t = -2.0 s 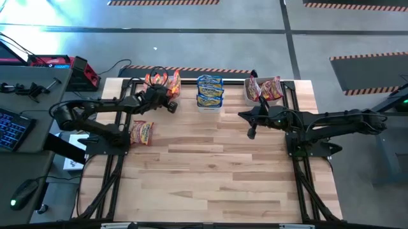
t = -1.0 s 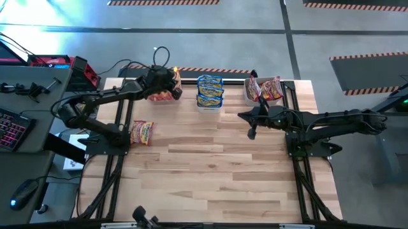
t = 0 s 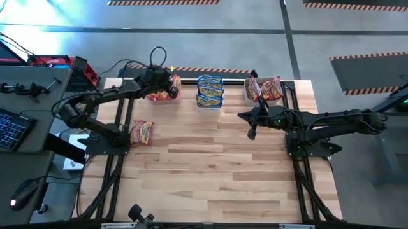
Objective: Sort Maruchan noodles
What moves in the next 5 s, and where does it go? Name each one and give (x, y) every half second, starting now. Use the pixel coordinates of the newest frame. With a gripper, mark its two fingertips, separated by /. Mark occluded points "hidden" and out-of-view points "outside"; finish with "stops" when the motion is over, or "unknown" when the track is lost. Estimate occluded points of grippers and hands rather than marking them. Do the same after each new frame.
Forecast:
dark red ramen packet: (142, 132) (142, 132) (142, 132) (140, 133) (152, 132) (179, 126) (200, 116) (204, 112) (208, 107) (230, 91) (248, 81)
robot's left gripper: (173, 82)/(173, 82) (176, 94)/(176, 94) (150, 124)/(152, 126) (141, 126)/(146, 131) (146, 131)/(147, 131) (184, 122)/(184, 122) (199, 113)/(199, 113) (200, 111)/(200, 111) (201, 111)/(201, 111) (195, 107)/(197, 110) (194, 110)/(196, 113)
robot's right gripper: (238, 115)/(238, 115) (238, 115)/(238, 115) (238, 115)/(238, 115) (238, 115)/(238, 115) (238, 115)/(238, 115) (233, 120)/(234, 118) (207, 121)/(215, 114) (199, 117)/(208, 111) (202, 114)/(205, 112) (213, 107)/(215, 105) (247, 86)/(250, 85)

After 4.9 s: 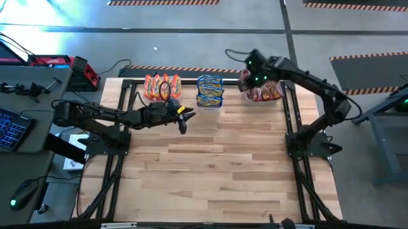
dark red ramen packet: (247, 80) (251, 82) (254, 85) stops
robot's left gripper: (194, 110)/(196, 113) (195, 112)/(196, 115) (195, 112)/(196, 115) (195, 112)/(196, 115) (195, 112)/(196, 115) (195, 113)/(196, 116) (195, 113)/(196, 116) (195, 113)/(196, 116) (195, 113)/(196, 116) (193, 117)/(193, 117) (183, 120)/(183, 120)
robot's right gripper: (245, 86)/(248, 85) (250, 88)/(252, 88) (253, 90)/(255, 89) (252, 92)/(255, 91) (255, 84)/(262, 81) (257, 90)/(258, 89) (256, 89)/(257, 88) (252, 83)/(256, 81) (249, 76)/(253, 74) (242, 79)/(243, 79) (241, 108)/(241, 108)

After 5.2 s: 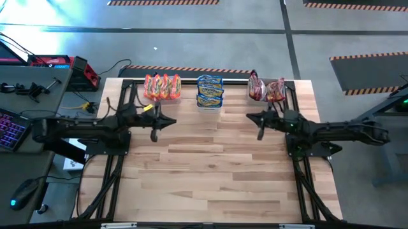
robot's left gripper: (177, 121)/(177, 121) (167, 122)/(167, 122) (160, 114)/(160, 114) stops
robot's right gripper: (245, 114)/(245, 114) (253, 122)/(253, 122) (256, 119)/(256, 119) (257, 114)/(257, 114) stops

